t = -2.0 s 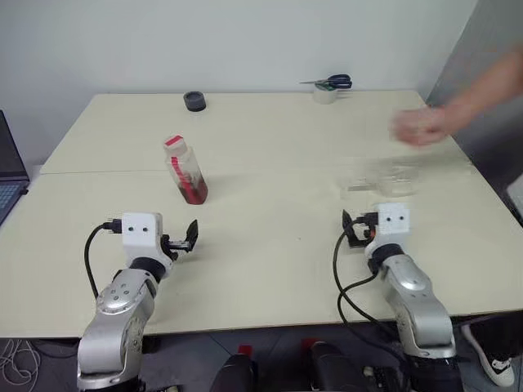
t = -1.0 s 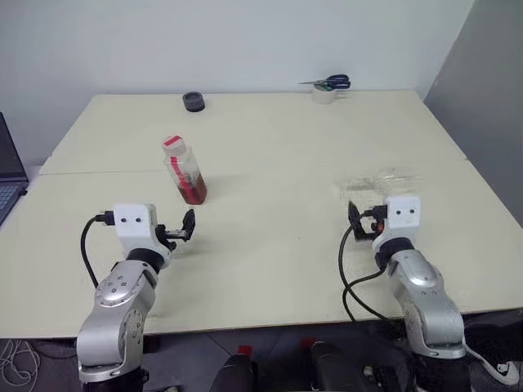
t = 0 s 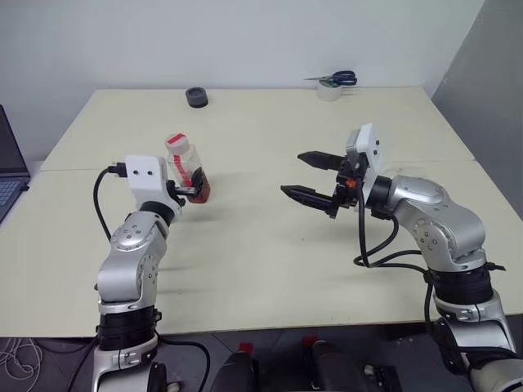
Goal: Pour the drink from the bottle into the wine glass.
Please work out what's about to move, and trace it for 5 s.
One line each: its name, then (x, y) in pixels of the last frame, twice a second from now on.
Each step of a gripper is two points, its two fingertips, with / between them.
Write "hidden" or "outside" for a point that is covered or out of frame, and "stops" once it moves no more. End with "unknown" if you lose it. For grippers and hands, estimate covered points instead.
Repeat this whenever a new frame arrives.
clear bottle with red tape: (187, 172) (187, 172) (187, 172) (187, 172) (190, 171) (198, 169) (256, 172) (286, 188) (287, 189) (293, 191) (292, 195)
bottle cap with red stripe: (177, 143) (177, 143) (177, 143) (178, 143) (181, 143) (189, 140) (254, 138) (287, 152) (290, 154) (295, 156) (293, 160)
left gripper: (156, 167)/(201, 167) (164, 155)/(208, 157) (165, 151)/(209, 153) (165, 152)/(207, 153) (170, 152)/(200, 153) (178, 149)/(208, 151) (249, 149)/(272, 163) (293, 166)/(303, 185) (296, 167)/(305, 185) (304, 167)/(313, 186) (307, 171)/(314, 193)
right gripper: (280, 187)/(297, 156) (279, 184)/(300, 154) (281, 182)/(303, 152) (284, 179)/(306, 149) (284, 177)/(307, 148) (282, 168)/(306, 139) (268, 159)/(292, 130) (262, 160)/(285, 132) (267, 165)/(287, 137) (279, 156)/(290, 140) (279, 163)/(283, 141)

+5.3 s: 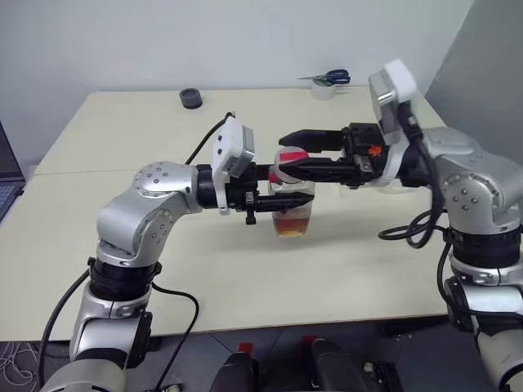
clear bottle with red tape: (292, 197) (297, 205) (292, 196) (290, 192) (286, 208) (281, 215) (278, 210) (280, 206) (280, 210) (280, 213) (280, 209)
bottle cap with red stripe: (292, 163) (298, 169) (292, 161) (290, 156) (285, 172) (282, 180) (279, 176) (282, 173) (282, 177) (282, 179) (281, 173)
left gripper: (309, 173)/(315, 197) (311, 179)/(320, 202) (305, 170)/(315, 192) (303, 165)/(313, 188) (301, 183)/(308, 207) (298, 190)/(304, 215) (292, 185)/(299, 208) (293, 182)/(300, 205) (294, 186)/(301, 210) (297, 190)/(302, 216) (296, 184)/(303, 209)
right gripper: (279, 167)/(279, 142) (288, 186)/(291, 148) (267, 175)/(287, 136) (270, 162)/(284, 139) (270, 182)/(271, 157) (289, 196)/(290, 158) (269, 188)/(286, 147) (261, 184)/(281, 150) (263, 187)/(274, 160) (268, 191)/(268, 164) (274, 185)/(279, 152)

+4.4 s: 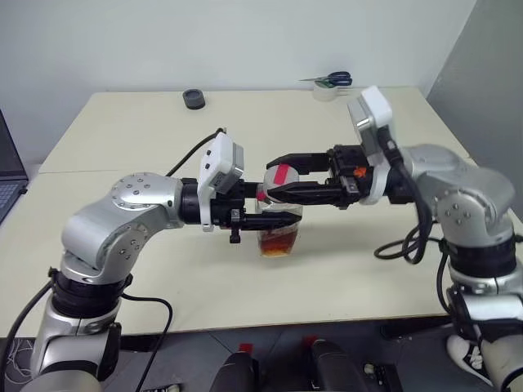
clear bottle with red tape: (279, 214) (280, 210) (280, 205) (282, 202) (282, 199) (282, 197) (285, 201) (286, 199) (288, 197) (241, 168) (189, 143)
bottle cap with red stripe: (282, 180) (282, 174) (281, 169) (284, 165) (283, 162) (300, 139) (347, 154) (378, 218) (378, 222) (380, 224) (382, 225)
left gripper: (297, 191)/(302, 217) (296, 185)/(303, 211) (296, 178)/(304, 204) (298, 176)/(306, 202) (298, 173)/(305, 198) (298, 171)/(306, 196) (301, 177)/(309, 201) (303, 175)/(310, 199) (305, 173)/(312, 197) (240, 147)/(261, 160) (169, 126)/(203, 128)
right gripper: (266, 193)/(266, 167) (273, 186)/(277, 154) (279, 180)/(288, 142) (270, 172)/(280, 140) (269, 164)/(274, 142) (286, 140)/(293, 120) (334, 151)/(348, 140) (361, 214)/(387, 208) (354, 220)/(391, 210) (324, 199)/(351, 175) (292, 180)/(308, 143)

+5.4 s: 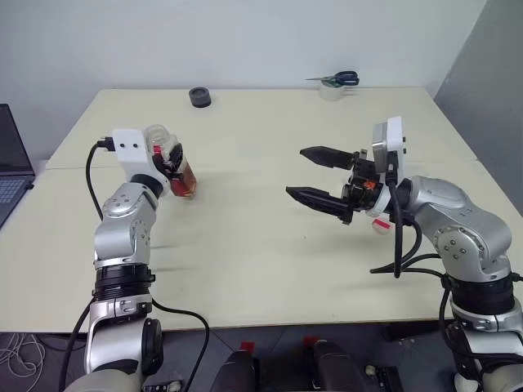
clear bottle with red tape: (172, 162) (173, 171) (172, 171) (171, 172) (169, 173) (168, 173) (164, 175) (162, 175) (163, 175) (158, 177) (153, 179)
bottle cap with red stripe: (382, 225) (382, 225) hidden hidden hidden hidden hidden (373, 223) (373, 223) (369, 223) (365, 222)
clear wine glass: hidden hidden hidden (384, 180) (384, 180) (384, 180) (381, 178) (363, 171) (325, 171) (296, 169) (266, 166)
left gripper: (151, 145)/(181, 143) (150, 154)/(186, 154) (152, 181)/(196, 182) (182, 199)/(220, 210) (244, 200)/(270, 231) (248, 197)/(268, 230) (250, 192)/(271, 225) (253, 192)/(274, 226) (252, 199)/(274, 234) (226, 217)/(253, 244) (199, 234)/(232, 254)
right gripper: (285, 189)/(299, 152) (274, 178)/(291, 143) (286, 199)/(307, 173) (316, 202)/(334, 196) (363, 167)/(372, 194) (356, 170)/(366, 194) (356, 170)/(363, 185) (345, 173)/(351, 177) (312, 183)/(322, 181) (285, 180)/(295, 179) (258, 178)/(268, 176)

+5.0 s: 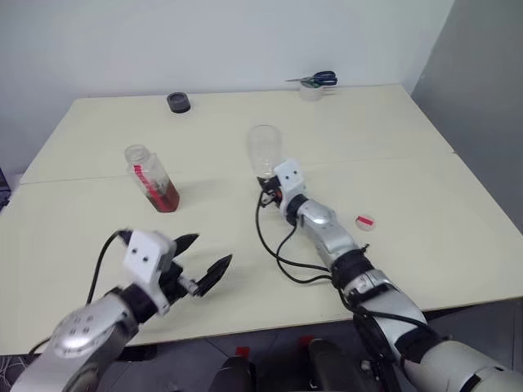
clear bottle with red tape: (153, 179) (161, 176) (158, 176) (160, 176) (164, 174) (166, 173) (166, 173) (166, 173) (166, 173) (167, 173) (174, 167)
clear wine glass: (266, 166) (256, 173) (257, 175) (259, 175) (262, 174) stops
left gripper: (199, 234)/(232, 254) (168, 245)/(209, 257) (172, 235)/(212, 248) (165, 238)/(205, 247) (139, 223)/(181, 226) (117, 192)/(162, 194) (126, 181)/(170, 185) (139, 183)/(179, 188) (146, 178)/(181, 182) (153, 174)/(182, 177) (163, 165)/(189, 170)
right gripper: (258, 178)/(268, 176) (246, 185)/(260, 181) (238, 189)/(263, 177) (252, 206)/(275, 187) (287, 216)/(303, 186) (285, 225)/(295, 183) (285, 216)/(301, 178) (285, 215)/(303, 179) (287, 215)/(305, 179) (288, 214)/(307, 179) (287, 208)/(307, 173)

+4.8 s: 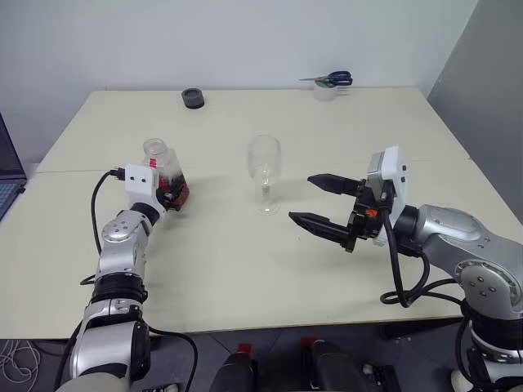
clear bottle with red tape: (167, 173) (185, 158) (210, 117) (211, 114) (215, 112) (223, 111) (223, 109) (220, 106) (219, 107) (217, 105) (215, 101)
left gripper: (156, 172)/(183, 175) (174, 154)/(198, 162) (210, 105)/(229, 124) (209, 99)/(222, 121) (213, 96)/(217, 118) (225, 95)/(212, 117) (226, 91)/(210, 114) (224, 88)/(207, 110) (223, 89)/(205, 110) (220, 87)/(202, 107) (218, 83)/(200, 103)
right gripper: (288, 214)/(307, 179) (285, 199)/(306, 164) (285, 172)/(310, 139) (279, 168)/(305, 134) (279, 165)/(305, 131) stops

